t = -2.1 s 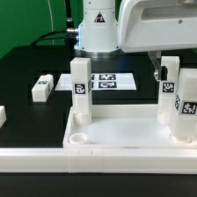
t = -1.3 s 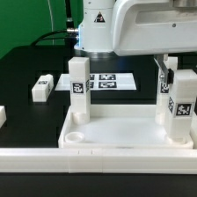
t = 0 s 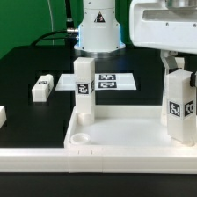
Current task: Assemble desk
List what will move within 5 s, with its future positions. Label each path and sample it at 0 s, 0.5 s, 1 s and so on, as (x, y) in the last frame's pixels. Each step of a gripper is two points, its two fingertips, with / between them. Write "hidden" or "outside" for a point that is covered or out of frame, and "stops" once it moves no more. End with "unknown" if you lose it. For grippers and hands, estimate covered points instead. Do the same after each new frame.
gripper: (178, 81)/(194, 85) (186, 81)/(195, 86) (189, 81)/(195, 86) (177, 79)/outside (169, 81)/outside (164, 83)/outside (164, 84)/outside (176, 84)/(195, 85) (176, 83)/(195, 86) (179, 84)/(193, 88) (184, 84)/(191, 89)

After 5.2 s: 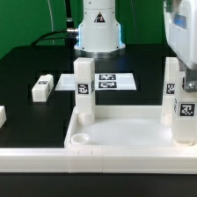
gripper: (186, 84)/(190, 89) (181, 82)/(194, 92) (175, 82)/outside (169, 84)/outside (167, 86)/outside (178, 86)/outside (178, 86)/outside (180, 86)/(194, 90) (185, 86)/(191, 92) (182, 85)/(191, 94) (174, 85)/outside

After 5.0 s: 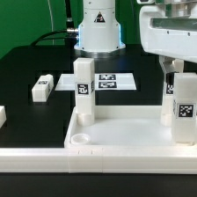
white desk top: (135, 131) (135, 131) (135, 131) (135, 131) (134, 130) (131, 130) (129, 129) (128, 128) stops
white desk leg: (185, 109) (185, 109) (185, 109) (184, 109) (183, 110) (181, 110) (179, 110) (178, 110) stops
white desk leg: (85, 89) (85, 89) (85, 89) (85, 89) (85, 88) (85, 87) (85, 86) stops
gripper: (174, 85)/outside (168, 87)/outside (164, 89)/outside (174, 89)/outside (175, 89)/(195, 90) (174, 88)/(190, 92) (177, 88)/(187, 93) (175, 88)/(182, 93) (164, 86)/(194, 96) (157, 88)/outside (159, 84)/outside

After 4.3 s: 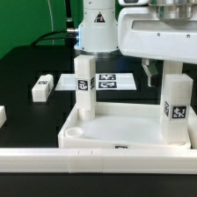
gripper: (159, 87)/outside (157, 86)/outside (159, 85)/outside (170, 86)/(190, 86) (171, 85)/(190, 87) (176, 84)/(189, 89) (180, 84)/(187, 89) (172, 83)/(195, 94) (165, 84)/outside (162, 85)/outside (168, 86)/(195, 86)

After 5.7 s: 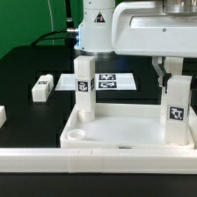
white desk top: (129, 129) (129, 129) (129, 129) (129, 129) (129, 129) (129, 129) (129, 129) (127, 128) (125, 126) (123, 125) (123, 125)
white desk leg: (178, 111) (178, 111) (178, 111) (179, 112) (180, 112) (180, 112) (180, 112) (177, 112) (172, 111) (168, 111) (172, 108)
white desk leg: (85, 86) (85, 86) (85, 86) (85, 86) (85, 86) (85, 86) (85, 86) (86, 84) (88, 81) (89, 79) (82, 83)
white desk leg: (171, 88) (171, 88) (171, 88) (171, 88) (171, 88) (171, 88) (171, 88) (171, 88) (172, 88) (172, 88) (165, 85)
gripper: (170, 86)/(191, 88) (174, 85)/(190, 89) (177, 85)/(187, 90) (174, 83)/(190, 92) (165, 82)/outside (166, 83)/outside (166, 85)/outside (169, 86)/outside (174, 86)/(194, 86) (164, 85)/(184, 88) (153, 83)/(172, 88)

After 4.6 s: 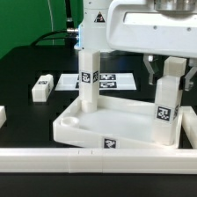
white desk leg: (167, 111) (173, 107) (177, 104) stops
white desk leg: (89, 78) (80, 84) (74, 87) stops
white desk leg: (172, 88) (163, 85) (158, 83) stops
gripper: (160, 84)/(180, 88) (148, 81)/(178, 88) (112, 46)/(153, 50) (83, 56)/(123, 61) (30, 55)/(68, 59) (7, 63)/(43, 67) outside/(20, 75) outside/(19, 77) (8, 82)/(33, 84) (18, 82)/(44, 83) (24, 83)/(50, 82)

